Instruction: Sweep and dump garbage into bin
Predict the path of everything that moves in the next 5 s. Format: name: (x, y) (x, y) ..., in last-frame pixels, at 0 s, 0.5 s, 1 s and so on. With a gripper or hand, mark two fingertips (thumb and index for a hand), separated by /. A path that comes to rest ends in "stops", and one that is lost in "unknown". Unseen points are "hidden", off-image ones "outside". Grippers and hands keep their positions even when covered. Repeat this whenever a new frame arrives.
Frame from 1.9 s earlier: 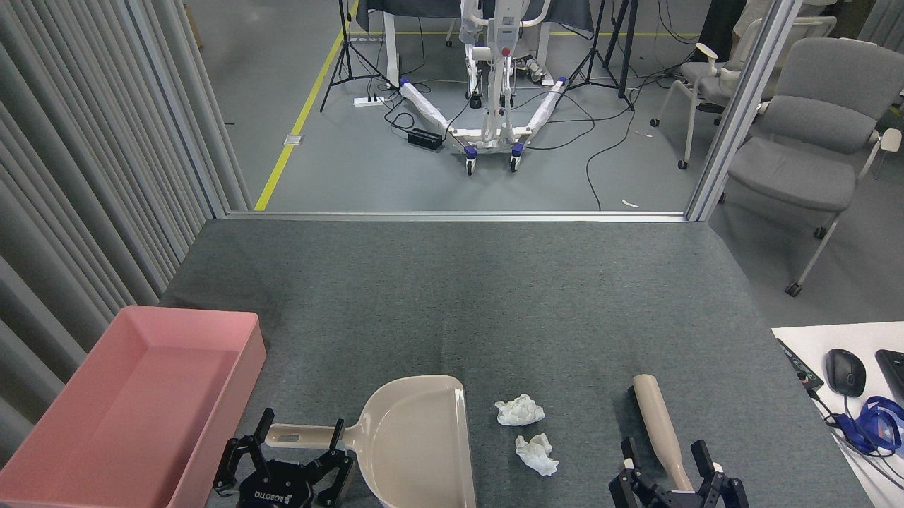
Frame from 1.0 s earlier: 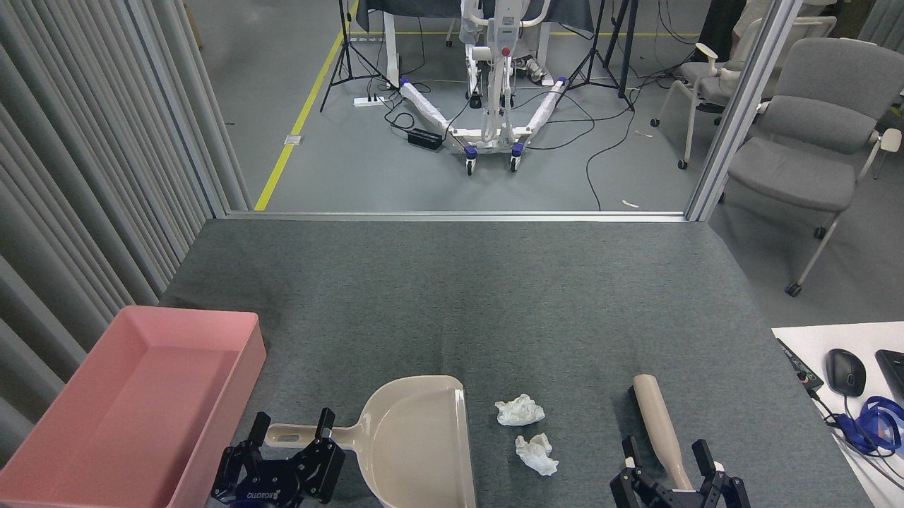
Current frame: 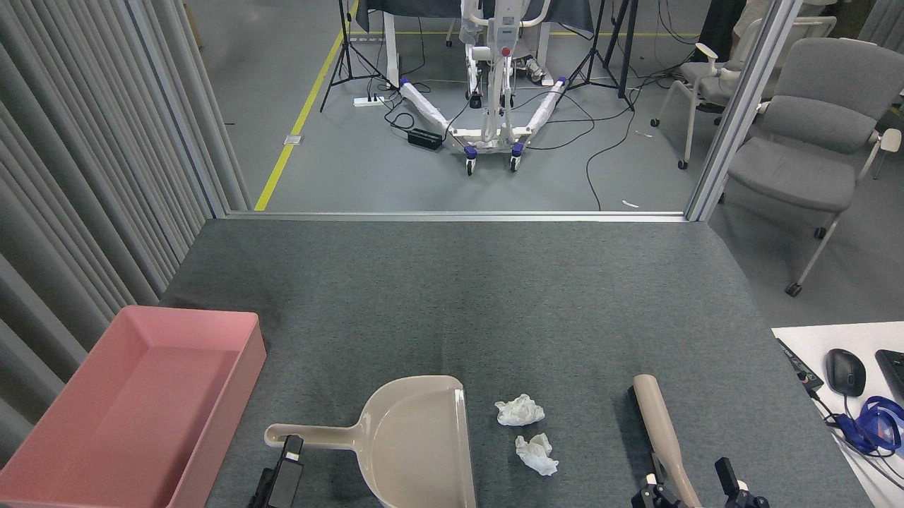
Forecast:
beige hand brush: (668, 449) (668, 449) (668, 449) (668, 449) (668, 449) (666, 449) (657, 452) (625, 454) (533, 448) (439, 425) (604, 403)
crumpled white paper ball: (520, 411) (520, 411) (520, 411) (520, 411) (520, 411) (520, 411) (520, 411) (519, 411) (489, 412) (395, 426) (401, 422)
crumpled white paper ball: (535, 454) (535, 454) (535, 454) (535, 454) (535, 454) (535, 454) (535, 454) (535, 454) (508, 456) (406, 470) (412, 476)
robot's left gripper: (280, 470)/(301, 441) (278, 444)/(297, 415) (280, 438)/(299, 409) (280, 436)/(299, 407) (279, 434)/(298, 406) (290, 414)/(295, 406) (301, 411)/(301, 411) stops
robot's right gripper: (715, 456)/(649, 453) (762, 487)/(694, 482) (757, 494)/(690, 488) (747, 499)/(681, 492) (731, 506)/(667, 500) (704, 502)/(675, 499) (669, 507)/(669, 507) (667, 507)/(667, 507) (551, 498)/(551, 498) (447, 472)/(447, 472) (635, 440)/(635, 440)

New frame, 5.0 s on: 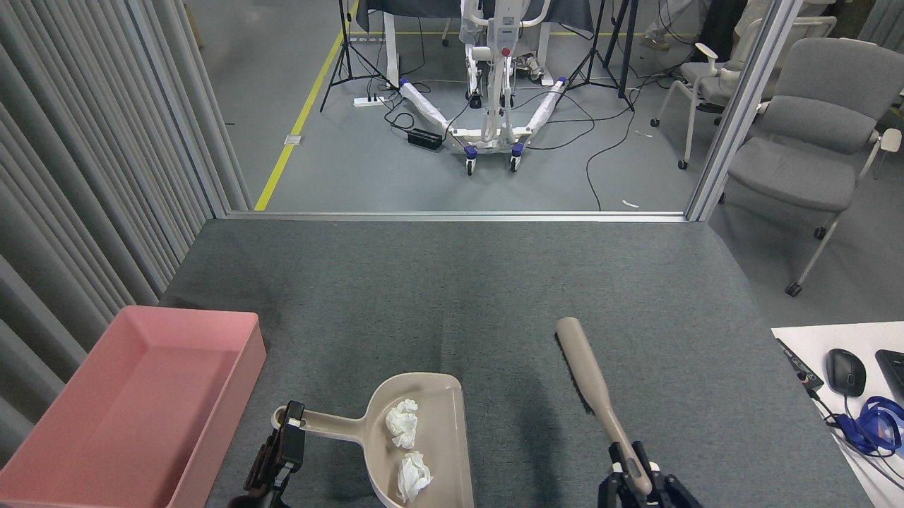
beige dustpan: (405, 440) (405, 440) (405, 440) (405, 440) (396, 436) (397, 435) (389, 420) (334, 402) (253, 386) (221, 381) (160, 367)
beige hand brush: (600, 401) (638, 428) (657, 450) (605, 450) (573, 454) stops
crumpled white paper ball: (401, 422) (401, 422) (401, 422) (401, 422) (395, 419) (397, 416) (389, 397) (338, 379) (260, 366) (229, 361) (176, 349)
crumpled white paper ball: (412, 476) (412, 476) (412, 476) (412, 475) (405, 474) (405, 473) (401, 455) (351, 443) (287, 435) (259, 429) (207, 412)
robot's left gripper: (302, 410)/(302, 410) (303, 410)/(303, 410) (303, 409)/(303, 409) (299, 409)/(299, 409) (289, 401)/(289, 401) (285, 402)/(285, 402) (275, 385)/(275, 385) (207, 363)/(207, 363) (115, 346)/(115, 346) (80, 341)/(80, 341) (8, 329)/(8, 329)
robot's right gripper: (617, 440)/(617, 440) (706, 478)/(694, 479) (747, 504)/(686, 503) (854, 472)/(790, 471) (857, 479)/(794, 477) (853, 490)/(790, 486) (851, 492)/(788, 488) (847, 496)/(784, 493) (817, 506)/(757, 502) outside outside

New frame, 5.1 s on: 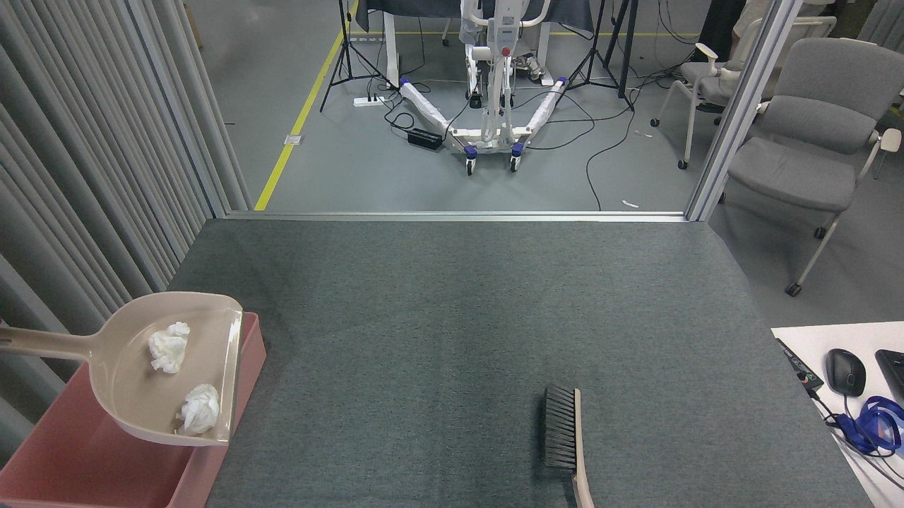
beige dustpan: (151, 365) (86, 363) (26, 371) (35, 325) (211, 354) (305, 400) (389, 424) (438, 430) (429, 425) (418, 427) (412, 433)
crumpled white paper ball: (168, 347) (124, 347) (113, 371) (159, 393) (160, 394) (160, 394) (160, 394) (160, 394) (160, 394) (160, 394) (159, 404)
crumpled white paper ball: (199, 409) (151, 406) (144, 438) stops
hand on the left: outside outside outside outside (888, 172)/(884, 168) (893, 181)/(889, 176) (789, 161)/(785, 156) (617, 141)/(611, 139) (503, 136)/(496, 133) (396, 190)/(390, 193) (269, 312)/(245, 327)
hand on the right: outside outside outside outside outside outside outside (651, 137)/(657, 147) (576, 175)/(582, 187) (566, 298)/(577, 316) (561, 401)/(585, 418)
robot's left gripper: (0, 327)/(0, 327) outside outside outside (69, 285)/(69, 285) (181, 338)/(181, 338) (297, 356)/(297, 356) (341, 368)/(341, 368) (331, 371)/(331, 371) (312, 377)/(315, 369) (296, 397)/(307, 368)

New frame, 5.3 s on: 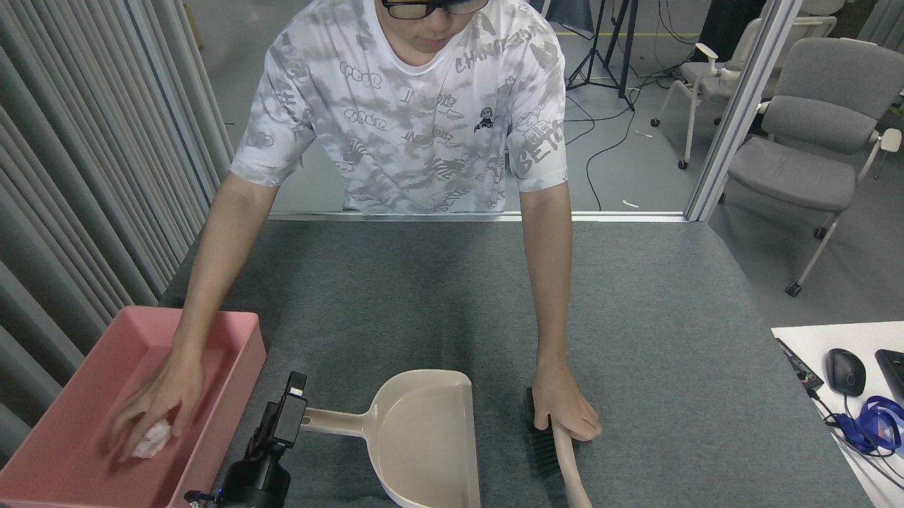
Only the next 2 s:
beige dustpan: (411, 439) (410, 442) (409, 441) (402, 440) (376, 437)
beige hand brush: (562, 453) (677, 442) (709, 459) (709, 459) (715, 454)
crumpled white paper ball: (158, 419) (185, 395) (308, 323) (365, 378) (340, 367)
crumpled white paper ball: (150, 442) (180, 408) (315, 334) (367, 390) (339, 378)
hand on the left: (177, 433)/(123, 460) (193, 407)/(166, 417) (322, 334)/(306, 349) (371, 404)/(356, 407) (352, 391)/(332, 391)
hand on the right: (541, 428)/(578, 437) (637, 415)/(679, 414) (681, 444)/(720, 441) (679, 438)/(718, 437) (675, 432)/(716, 428)
robot's left gripper: (286, 403)/(305, 377) (235, 434)/(287, 427) (221, 439)/(283, 445) (181, 443)/(245, 448) (172, 451)/(233, 455)
robot's right gripper: outside outside outside outside (778, 469)/(712, 469)

